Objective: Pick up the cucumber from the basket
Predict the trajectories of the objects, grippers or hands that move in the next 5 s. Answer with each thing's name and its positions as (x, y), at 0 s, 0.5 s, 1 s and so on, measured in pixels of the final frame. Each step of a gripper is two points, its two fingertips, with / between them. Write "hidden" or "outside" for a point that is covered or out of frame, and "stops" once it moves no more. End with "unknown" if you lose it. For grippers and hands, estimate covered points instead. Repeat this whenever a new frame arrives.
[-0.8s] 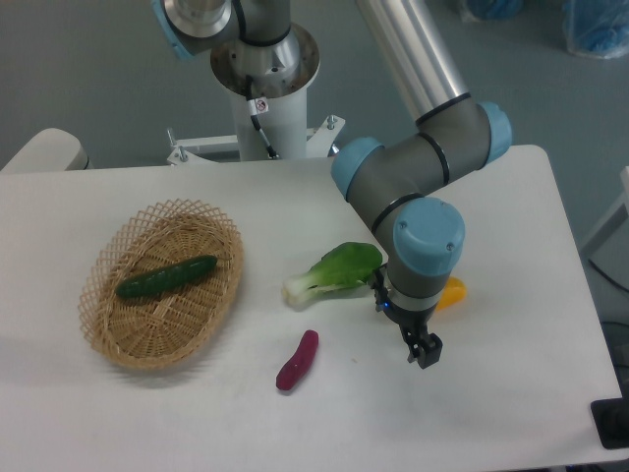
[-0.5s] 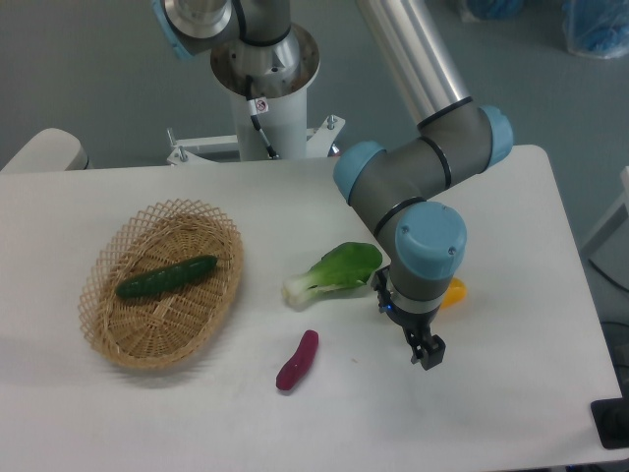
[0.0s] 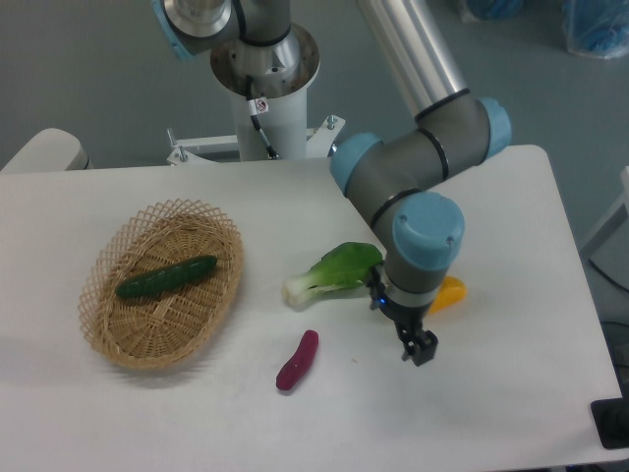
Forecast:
dark green cucumber: (166, 277) (166, 277) (166, 277) (166, 277) (166, 277) (166, 276) (167, 277) (171, 284) (226, 297) (300, 316) (378, 340)
gripper: (410, 357)/(380, 309) (333, 320)/(306, 274) (246, 288)/(217, 246) (200, 278)/(173, 237) (189, 291)/(163, 252) (177, 294)/(150, 258) (167, 288)/(153, 272) (173, 299)/(157, 283) (222, 311)/(204, 295) (309, 328)/(292, 310) (376, 358)/(359, 337)

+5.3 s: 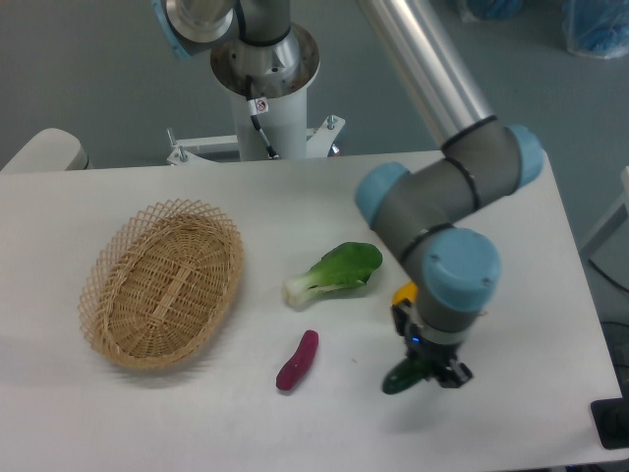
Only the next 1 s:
dark green cucumber: (429, 359) (474, 366) (478, 366)
gripper: (428, 375)/(410, 353) (478, 383)/(460, 361) (477, 382)/(461, 362)

